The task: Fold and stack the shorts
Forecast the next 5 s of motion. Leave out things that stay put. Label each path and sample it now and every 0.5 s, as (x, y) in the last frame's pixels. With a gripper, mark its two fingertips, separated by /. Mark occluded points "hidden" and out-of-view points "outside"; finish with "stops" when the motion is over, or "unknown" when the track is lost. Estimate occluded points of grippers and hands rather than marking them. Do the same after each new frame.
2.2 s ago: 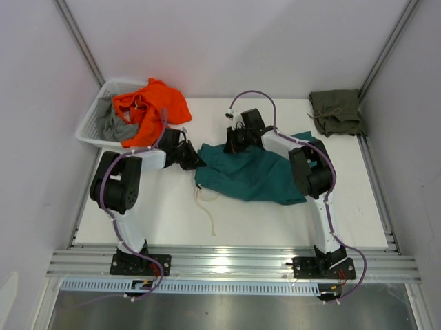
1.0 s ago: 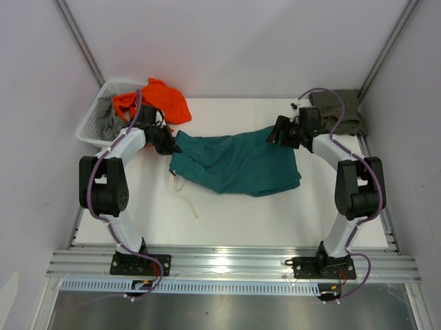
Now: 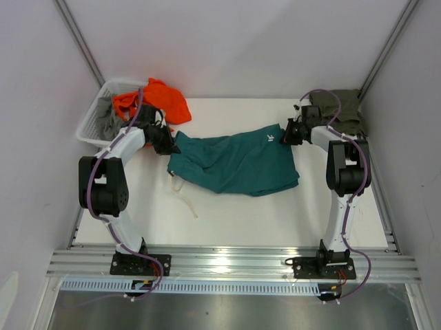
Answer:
teal shorts with drawstring: (239, 162) (238, 162) (238, 162) (237, 163) (238, 163) (237, 162) (229, 161) (218, 159) (215, 161) (206, 166) (198, 169)
robot's left gripper: (179, 153)/(179, 153) (178, 153)/(178, 153) (178, 153)/(178, 153) (178, 153)/(178, 153) (174, 154)/(174, 154) (172, 153)/(172, 153) (169, 150)/(169, 150) (166, 143)/(166, 143) (164, 143)/(164, 143) (159, 142)/(159, 142) (157, 142)/(157, 142)
robot's right gripper: (280, 142)/(280, 142) (276, 141)/(285, 143) (271, 142)/(279, 143) (277, 145)/(277, 145) (286, 146)/(286, 146) (285, 145)/(292, 147) (281, 139)/(291, 142) (225, 155)/(225, 155) (208, 178)/(208, 178) (186, 179)/(186, 179) (183, 180)/(183, 180)

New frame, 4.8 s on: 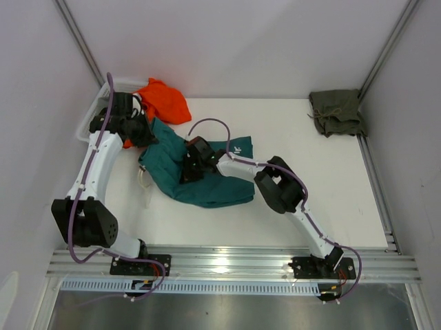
teal shorts with drawstring: (198, 169) (198, 170) (198, 170) (204, 171) (210, 172) (219, 174) (222, 174) (230, 174) (234, 175) stops
robot's left gripper: (157, 142)/(157, 142) (156, 140)/(156, 140) (157, 139)/(157, 139) (169, 136)/(169, 136) (197, 140)/(197, 140) (212, 144)/(212, 144) (218, 146)/(218, 146) (224, 148)/(242, 147) (243, 145)/(268, 144) (194, 159)/(216, 154) (201, 160)/(221, 157)
robot's right gripper: (181, 183)/(181, 183) (194, 166)/(194, 166) (245, 170)/(245, 170) (247, 187)/(247, 187) (238, 189)/(238, 189) (250, 189)/(251, 189) (255, 179)/(261, 180) (267, 177)/(273, 179) (270, 177)/(279, 181) (259, 167)/(276, 177) (257, 187)/(271, 199)

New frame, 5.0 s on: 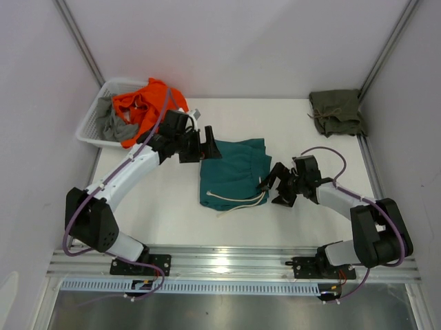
teal shorts with drawstring: (234, 175) (234, 175) (236, 172) (236, 172) (230, 174) (227, 175) (226, 173) (236, 146) (242, 133) (276, 95) (289, 96)
robot's left gripper: (201, 161)/(221, 157) (218, 158)/(237, 154) (236, 161)/(254, 157) (234, 180)/(252, 176) (233, 187)/(251, 183) (231, 189)/(248, 187) (226, 180)/(245, 179) (210, 160)/(228, 158) (206, 169)/(224, 167) (206, 170)/(224, 168) (204, 171)/(222, 170)
robot's right gripper: (257, 187)/(271, 200) (253, 181)/(265, 194) (262, 173)/(275, 185) (261, 165)/(274, 175) (246, 166)/(259, 173) (239, 173)/(246, 177) (242, 173)/(243, 174) (250, 140)/(252, 140) (255, 140)/(257, 142) (298, 70)/(299, 72) (337, 114)/(337, 116)

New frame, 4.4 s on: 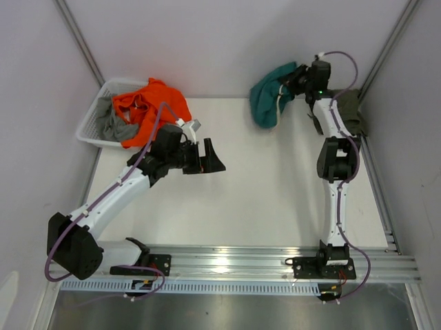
teal shorts with drawstring: (272, 94) (286, 96) (299, 97) (313, 98) (322, 100) (323, 99) (325, 113) (331, 120) (334, 123) (338, 117) (346, 110)
robot's right gripper: (280, 80)/(282, 82) (343, 106)/(344, 109) (330, 92)/(331, 94) (323, 82)/(324, 84) (338, 90)/(338, 91) (346, 63)/(346, 64) (344, 106)/(344, 108) (351, 127)/(353, 129) (354, 131)/(356, 133) (356, 121)/(358, 122) (370, 108)/(372, 109)

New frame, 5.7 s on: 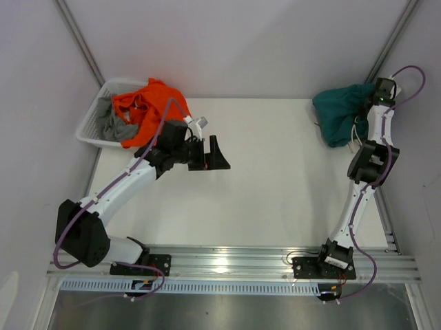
robot's left gripper: (212, 168)/(229, 167) (212, 169)/(229, 168) (213, 170)/(230, 169) (214, 166)/(231, 165) (214, 171)/(230, 169) (215, 172)/(231, 171) (215, 172)/(231, 171) (216, 172)/(231, 171) (216, 172)/(231, 171) (214, 176)/(230, 176) (215, 170)/(232, 170)
robot's right gripper: (364, 116)/(366, 117) (357, 123)/(359, 125) (346, 122)/(359, 127) (372, 105)/(390, 114) (357, 114)/(363, 119) (357, 141)/(362, 145) (356, 137)/(361, 141) (367, 117)/(368, 118) (372, 123)/(372, 123) (369, 128)/(369, 128) (368, 127)/(370, 128)

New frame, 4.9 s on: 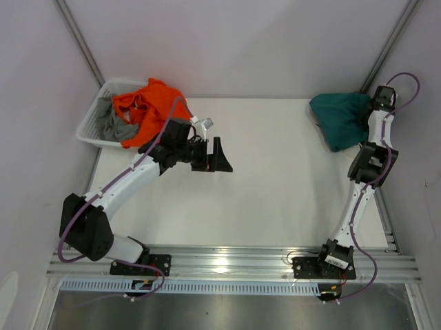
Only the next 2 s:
robot's right gripper: (369, 128)/(369, 128) (375, 104)/(393, 113) (334, 96)/(355, 101) (314, 110)/(335, 112) (279, 139)/(301, 137)

